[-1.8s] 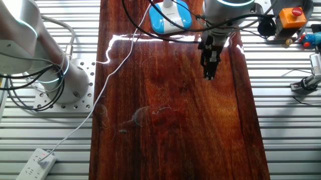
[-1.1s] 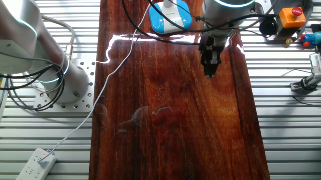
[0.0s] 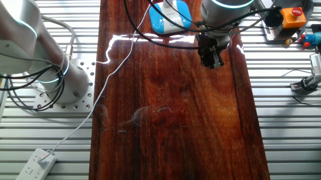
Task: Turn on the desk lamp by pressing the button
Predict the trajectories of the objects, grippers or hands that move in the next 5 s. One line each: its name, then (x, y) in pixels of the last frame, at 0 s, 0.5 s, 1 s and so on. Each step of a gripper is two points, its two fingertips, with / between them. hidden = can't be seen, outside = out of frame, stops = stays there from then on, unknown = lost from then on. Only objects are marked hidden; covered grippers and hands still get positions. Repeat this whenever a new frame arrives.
gripper: (204, 65)/(204, 65) (204, 65)/(204, 65) (205, 64)/(205, 64) (215, 58)/(215, 58) (218, 56)/(218, 56) (220, 54)/(220, 54) (219, 50)/(219, 50) (216, 46)/(216, 46) (211, 42)/(211, 42) stops

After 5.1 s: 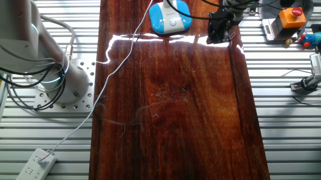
gripper: (209, 44)/(209, 44) (208, 44)/(208, 44) (208, 44)/(208, 44) (208, 44)/(208, 44) (208, 44)/(208, 44) (208, 44)/(208, 44) (208, 44)/(208, 44) (208, 44)/(208, 44) (207, 39)/(207, 39) (199, 35)/(199, 35) (191, 36)/(191, 36)

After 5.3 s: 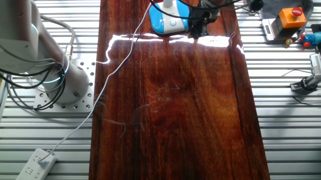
gripper: (188, 35)/(189, 36) (186, 30)/(187, 35) (183, 27)/(185, 35) (180, 27)/(182, 36) (177, 26)/(179, 35) (175, 25)/(177, 34) stops

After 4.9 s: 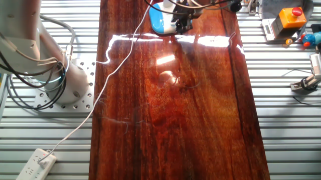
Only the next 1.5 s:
gripper: (173, 24)/(175, 33) (175, 23)/(177, 31) (183, 25)/(184, 28) (194, 36)/(194, 36)

